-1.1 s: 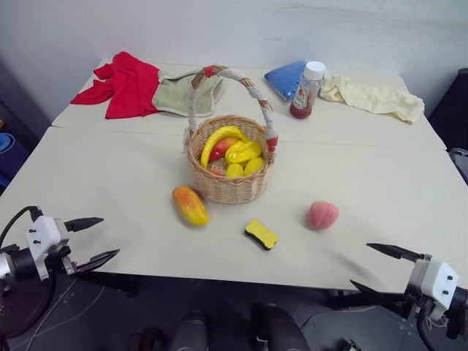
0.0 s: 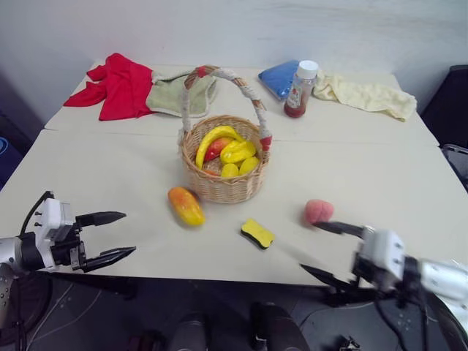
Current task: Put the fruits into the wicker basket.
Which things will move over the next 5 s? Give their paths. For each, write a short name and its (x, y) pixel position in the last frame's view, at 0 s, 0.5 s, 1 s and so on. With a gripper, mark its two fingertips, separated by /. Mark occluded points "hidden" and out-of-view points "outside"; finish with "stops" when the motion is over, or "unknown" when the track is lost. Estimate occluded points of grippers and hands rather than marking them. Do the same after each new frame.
yellow and black sponge: (257, 234) (258, 234) (295, 226) (380, 211) (418, 207) (406, 212) (403, 215) stops
orange-yellow mango: (186, 206) (187, 207) (187, 206) (187, 207) (184, 207) (182, 208) (183, 208) (185, 206) (176, 204) (177, 173) (208, 142)
left gripper: (127, 214)/(136, 248) (167, 223)/(168, 265) (179, 218)/(181, 260) (191, 208)/(193, 250) (170, 205)/(175, 242) (100, 210)/(117, 233) (103, 211)/(119, 223) (173, 202)/(178, 203) (174, 192)/(180, 193) (173, 161)/(181, 167) (188, 118)/(203, 138)
right gripper: (311, 224)/(299, 264) (256, 218)/(244, 242) (287, 217)/(278, 228) (371, 200)/(360, 206) (394, 198)/(383, 211) (344, 208)/(329, 241) (305, 216)/(291, 260) (294, 212)/(281, 257) (297, 202)/(279, 244) (307, 185)/(281, 218) (330, 179)/(298, 200)

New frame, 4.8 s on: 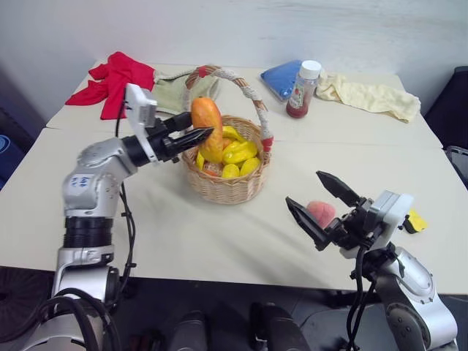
yellow and black sponge: (409, 218) (402, 214) (404, 215) (407, 216) (404, 215) (401, 213) (399, 212) hidden (401, 212) stops
orange-yellow mango: (208, 129) (209, 161) (210, 161) (212, 160) (209, 160) (207, 160) (205, 160) (200, 160) (204, 159) (233, 157) (281, 155)
pink peach: (320, 214) (314, 213) (315, 213) (318, 214) (278, 195) (238, 175) (210, 166) (207, 172) (210, 171) (237, 169) (282, 166)
wicker basket: (227, 150) (221, 150) (221, 150) (223, 150) (220, 150) (217, 149) (215, 149) (210, 150) (214, 149) (245, 149) (297, 149)
left gripper: (200, 114)/(214, 129) (170, 123)/(185, 153) (164, 168)/(172, 200) (160, 203)/(164, 237) (152, 197)/(159, 229) (143, 192)/(155, 221) (137, 188)/(152, 214) (136, 187)/(152, 214) (141, 180)/(156, 207) (150, 176)/(165, 203) (164, 175)/(176, 203)
right gripper: (316, 172)/(285, 197) (352, 189)/(318, 203) (339, 192)/(313, 211) (320, 196)/(303, 217) (279, 175)/(261, 199) (238, 153)/(220, 181) (202, 137)/(184, 169) (269, 150)/(254, 179) (247, 138)/(237, 158) (268, 140)/(260, 152) (322, 144)/(312, 153)

